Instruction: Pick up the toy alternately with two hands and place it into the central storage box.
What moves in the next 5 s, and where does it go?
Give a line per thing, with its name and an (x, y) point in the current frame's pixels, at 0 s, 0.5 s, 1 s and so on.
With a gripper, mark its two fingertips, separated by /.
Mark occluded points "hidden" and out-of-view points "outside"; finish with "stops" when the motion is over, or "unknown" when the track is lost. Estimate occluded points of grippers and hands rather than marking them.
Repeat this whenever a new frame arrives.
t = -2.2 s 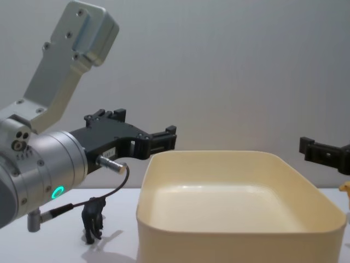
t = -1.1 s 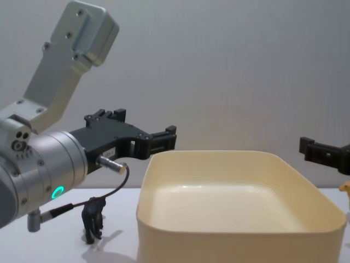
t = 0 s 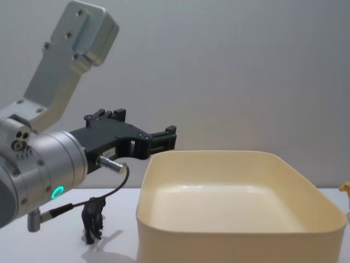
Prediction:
orange toy tiger: hidden hidden hidden hidden hidden hidden hidden hidden (260, 208) (245, 215) (229, 221)

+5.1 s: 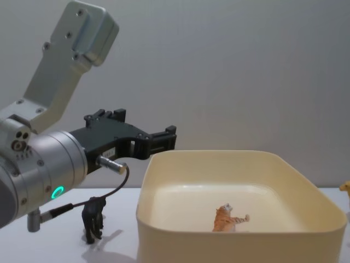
yellow toy lioness: (348, 193) (348, 193) (348, 193) (348, 193) (348, 193) (347, 191) hidden hidden (299, 136) (286, 191) (276, 235)
right gripper: outside outside outside (346, 212)/(349, 205) (343, 215)/(349, 207) outside outside outside (287, 142)/(294, 139) (278, 141)/(299, 138) (278, 139)/(310, 135)

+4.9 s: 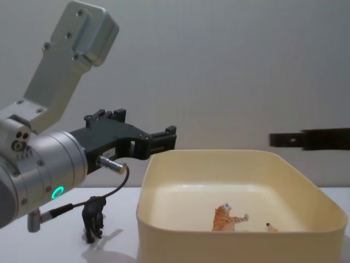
black toy panther: (94, 218) (94, 218) (94, 218) (94, 218) (94, 218) (94, 218) (94, 217) (96, 215) (96, 201) (105, 148) (136, 101)
left gripper: (121, 113)/(172, 130) (119, 115)/(170, 131) (103, 136)/(153, 151) (86, 157)/(136, 170) (80, 178)/(129, 188) (74, 199)/(122, 205) (79, 205)/(117, 209) (91, 206)/(110, 208) (95, 194)/(107, 196) (103, 141)/(115, 143) (134, 95)/(145, 97)
right gripper: (271, 140)/(304, 136) (303, 132)/(338, 128) (309, 130)/(344, 127) (316, 128)/(349, 127) stops

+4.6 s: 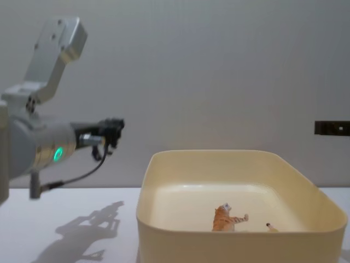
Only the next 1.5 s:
black toy panther: (107, 136) (143, 93) (171, 148) (199, 203)
left gripper: (106, 129)/(118, 131) (141, 86)/(152, 88) (173, 93)/(191, 97) (206, 100)/(231, 105)

